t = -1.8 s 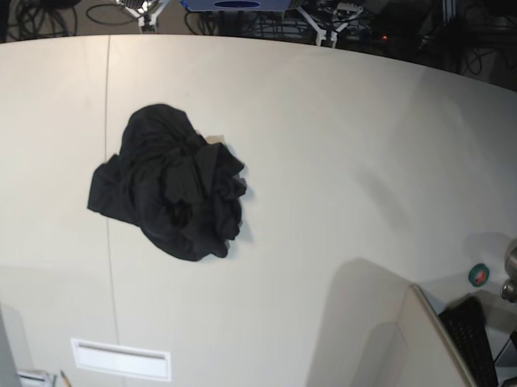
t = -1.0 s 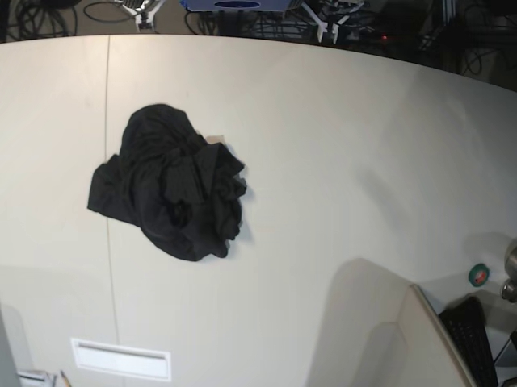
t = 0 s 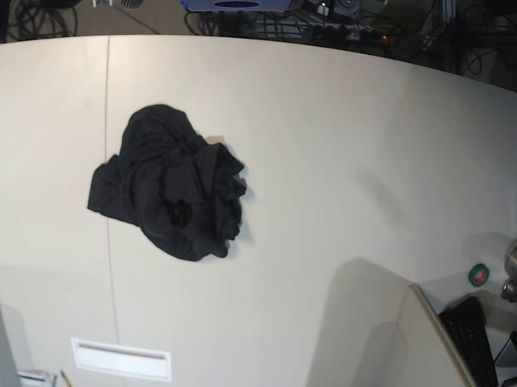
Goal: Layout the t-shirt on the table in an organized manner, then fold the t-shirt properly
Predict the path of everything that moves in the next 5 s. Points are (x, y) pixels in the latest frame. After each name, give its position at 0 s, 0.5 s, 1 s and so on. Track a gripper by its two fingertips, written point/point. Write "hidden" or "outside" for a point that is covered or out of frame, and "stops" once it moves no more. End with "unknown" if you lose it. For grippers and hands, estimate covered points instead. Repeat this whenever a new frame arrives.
black t-shirt: (170, 185) (170, 185) (170, 185) (169, 184) (160, 179) (149, 172) (145, 169) (145, 169) (159, 214) (155, 322) (170, 208)
robot's left gripper: outside (405, 71)/(405, 71) (396, 158)/(364, 156) (335, 175)/(300, 171) (308, 171)/(273, 162) (338, 152)/(304, 145) (241, 211)/(204, 204) (221, 206)/(180, 189) (220, 235)/(214, 233) (229, 385)/(222, 384) (270, 203)/(264, 201)
robot's right gripper: outside (103, 104)/(103, 104) (160, 210)/(127, 206) (147, 192)/(144, 192) (89, 175)/(87, 174) (49, 141)/(47, 140) (49, 141)/(47, 140) (49, 140)/(47, 139) (43, 181)/(41, 180) outside (18, 182)/(16, 181)

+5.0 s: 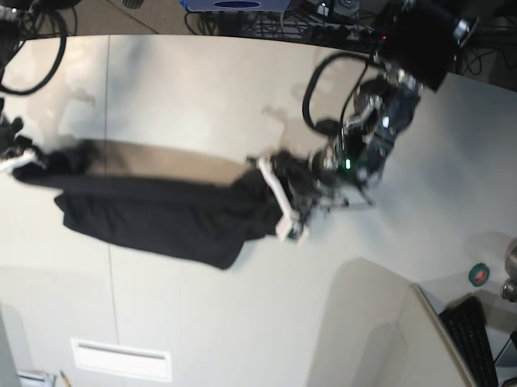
black t-shirt: (170, 208) (182, 157) (184, 147) (184, 147) (183, 147) (201, 166) (206, 170) (217, 199) (191, 281) (198, 281) (183, 209)
robot's left gripper: (270, 203)/(264, 201) (316, 118)/(270, 90) (346, 93)/(305, 60) (338, 109)/(338, 109) (331, 148)/(282, 141) (343, 198)/(338, 197) (353, 193)/(348, 193) (354, 235)/(349, 235) (362, 367)/(356, 368) (361, 353)/(355, 353) (349, 225)/(343, 224)
robot's right gripper: (18, 182)/(16, 181) (49, 122)/(47, 121) (50, 114)/(48, 113) (45, 145)/(28, 139) (47, 144)/(30, 138) (89, 146)/(72, 141) (86, 155)/(79, 151) (72, 181)/(71, 181) outside outside outside

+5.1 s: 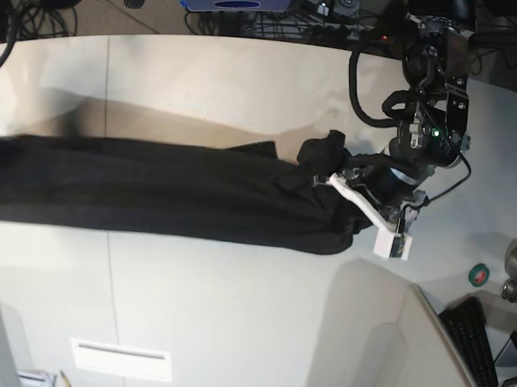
black t-shirt: (178, 192) (173, 260) (180, 255) (187, 250) (197, 228) (206, 206) (208, 202) (207, 211) (198, 205) (186, 195) (179, 194)
robot's left gripper: (342, 230)/(337, 230) (326, 342)/(321, 343) (347, 333)/(299, 347) (292, 266)/(291, 265) (284, 186)/(284, 186) (294, 241)/(294, 241) (258, 233)/(258, 233) (319, 208)/(319, 208) (236, 150)/(235, 150) (241, 257)/(241, 257) (253, 233)/(253, 233)
robot's right gripper: outside (12, 337)/(11, 336) (65, 279)/(41, 274) (99, 194)/(99, 194) (71, 209)/(71, 209) (79, 238)/(79, 238) (216, 139)/(216, 139) (152, 181)/(152, 181) (74, 226)/(74, 226) (126, 164)/(126, 164) (175, 126)/(175, 126)

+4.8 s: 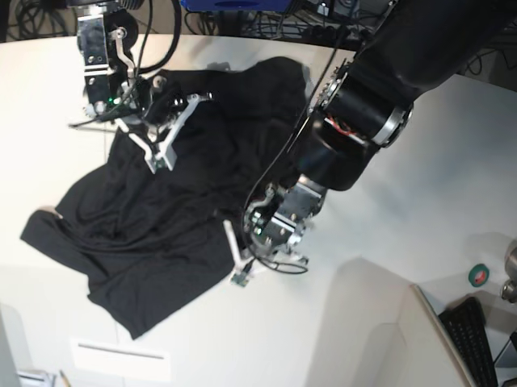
black t-shirt: (179, 189) (179, 202) (178, 216) (176, 217) (184, 234) (249, 216) (249, 216) (248, 216) (246, 216) (242, 214) (232, 208)
robot's left gripper: (244, 248)/(244, 248) (297, 198)/(296, 197) (286, 206)/(286, 206) (260, 261)/(260, 261) (295, 235)/(295, 235) (346, 139)/(346, 139) (434, 149)/(434, 149) (440, 144)/(440, 144) (448, 139)/(430, 147) (449, 140)/(430, 148) (456, 151)/(437, 159)
robot's right gripper: (183, 126)/(183, 126) (129, 167)/(129, 167) (92, 188)/(92, 188) (128, 136)/(128, 136) (112, 183)/(112, 183) (101, 206)/(101, 206) (64, 205)/(49, 202) (122, 249)/(99, 244) (112, 241)/(111, 241) (81, 200)/(79, 200) (103, 105)/(101, 105)

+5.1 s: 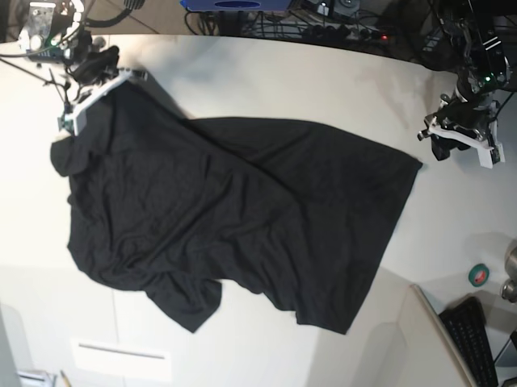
black t-shirt: (229, 206) (226, 203) (223, 201) (223, 201) (223, 201) (223, 201) (224, 201) (229, 199) stops
robot's left gripper: (457, 150)/(438, 158) (508, 140)/(493, 152) (452, 178)/(452, 178) (354, 251)/(354, 251) (383, 213)/(366, 231) (363, 206)/(351, 216) (368, 211)/(367, 212) (412, 136)/(412, 136) (413, 91)/(413, 92) (411, 102)/(404, 113) (425, 144)/(421, 148)
robot's right gripper: (105, 95)/(104, 95) (94, 81)/(85, 78) (75, 130)/(66, 128) (136, 149)/(135, 149) (135, 145)/(134, 145) (135, 145)/(134, 145) (135, 145)/(134, 145) (163, 192)/(162, 192) (168, 214)/(167, 214) (137, 232)/(136, 232) (94, 182)/(93, 182)

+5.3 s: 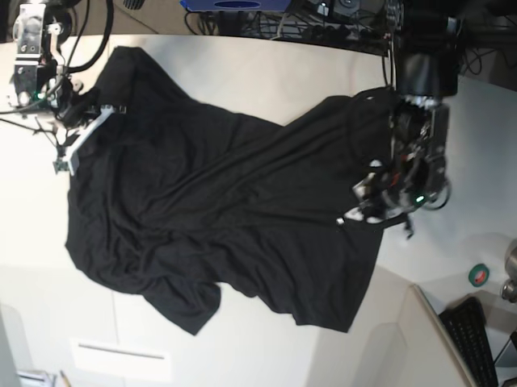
robot's left gripper: (358, 203)/(358, 203) (358, 225)/(358, 225) (370, 244)/(370, 244) (386, 208)/(386, 208) (396, 209)/(396, 209) (380, 250)/(380, 250) (449, 165)/(439, 170) (440, 141)/(414, 164) (410, 162)/(395, 173) (409, 159)/(409, 160) (413, 158)/(412, 159)
robot's right gripper: (90, 135)/(89, 135) (78, 105)/(77, 104) (46, 78)/(46, 78) (73, 123)/(72, 123) (112, 106)/(111, 106) (96, 112)/(96, 112) (54, 129)/(31, 124) (55, 123)/(33, 119) (36, 116)/(16, 111) (61, 121)/(39, 123) (68, 120)/(46, 121)

